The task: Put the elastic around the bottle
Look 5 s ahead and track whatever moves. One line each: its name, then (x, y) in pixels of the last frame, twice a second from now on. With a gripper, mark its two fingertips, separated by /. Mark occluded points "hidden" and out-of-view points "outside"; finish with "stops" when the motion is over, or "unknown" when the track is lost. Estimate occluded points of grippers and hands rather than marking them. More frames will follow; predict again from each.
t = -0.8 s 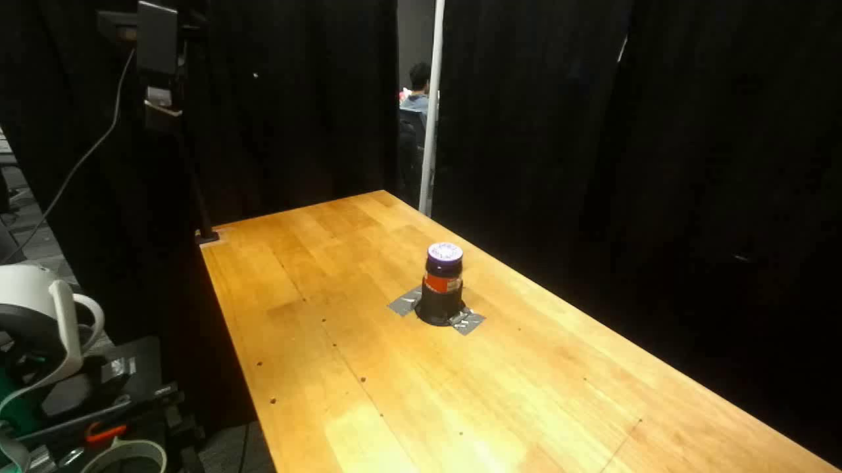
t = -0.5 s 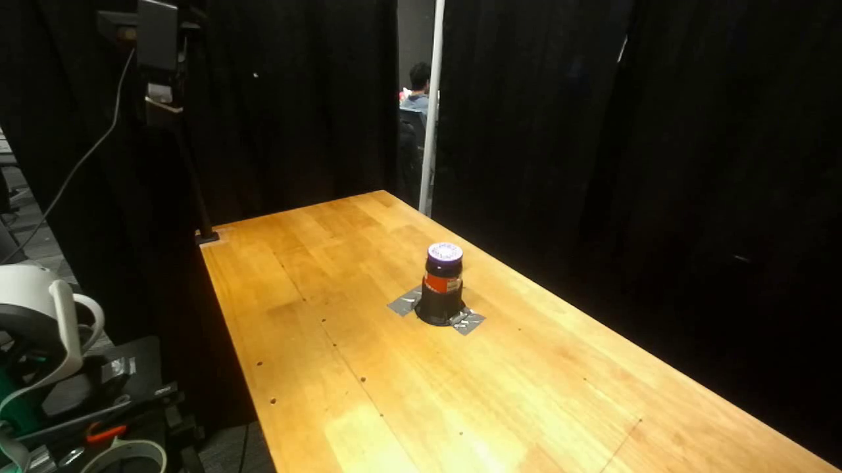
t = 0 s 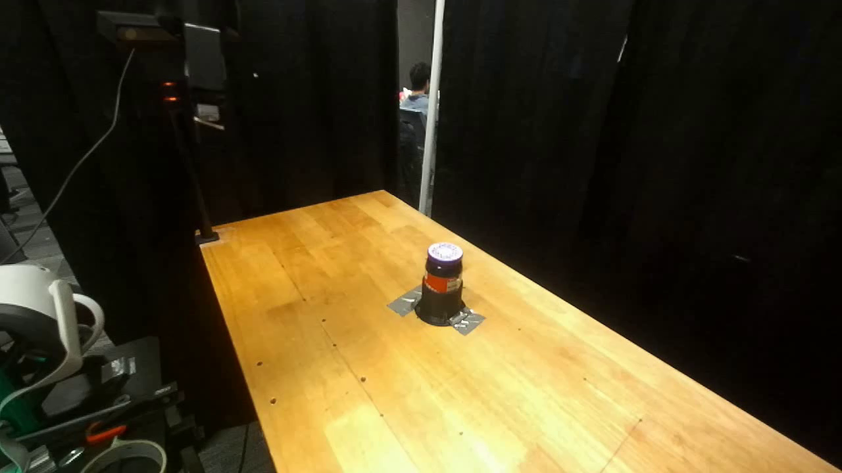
thin beige elastic band: (209, 124) (290, 158) (371, 193) (447, 227) (459, 235) (455, 242) (450, 246) (442, 245) (445, 249) (444, 254) (441, 259)
gripper: (216, 144)/(213, 142) (362, 198)/(340, 184) (444, 230)/(415, 211) (463, 243)/(433, 222) (475, 251)/(445, 230) (474, 267)/(444, 247) (460, 265)/(430, 244) (456, 263)/(425, 244) (463, 261)/(432, 243) (457, 270)/(427, 252) (453, 274)/(422, 256)

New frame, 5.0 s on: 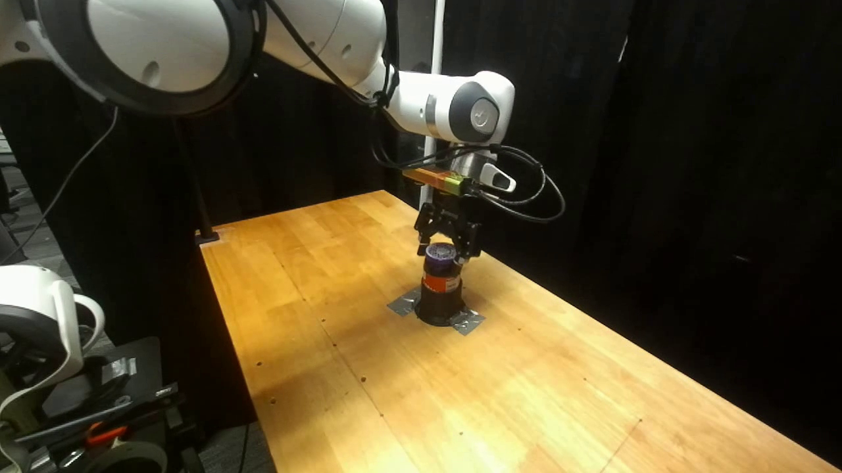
thin beige elastic band: (441, 259) (435, 261) (429, 265) (424, 268) (421, 271) (426, 268) (429, 263) (424, 265) (422, 267) (438, 268) (443, 268)
gripper: (453, 274)/(422, 256) (443, 278)/(412, 260) (414, 287)/(387, 268) (397, 290)/(385, 280) (386, 294)/(382, 290) (399, 287)/(396, 283) (409, 260)/(405, 257) (395, 261)/(391, 258) (388, 274)/(385, 270) (385, 276)/(383, 272) (375, 281)/(373, 278)

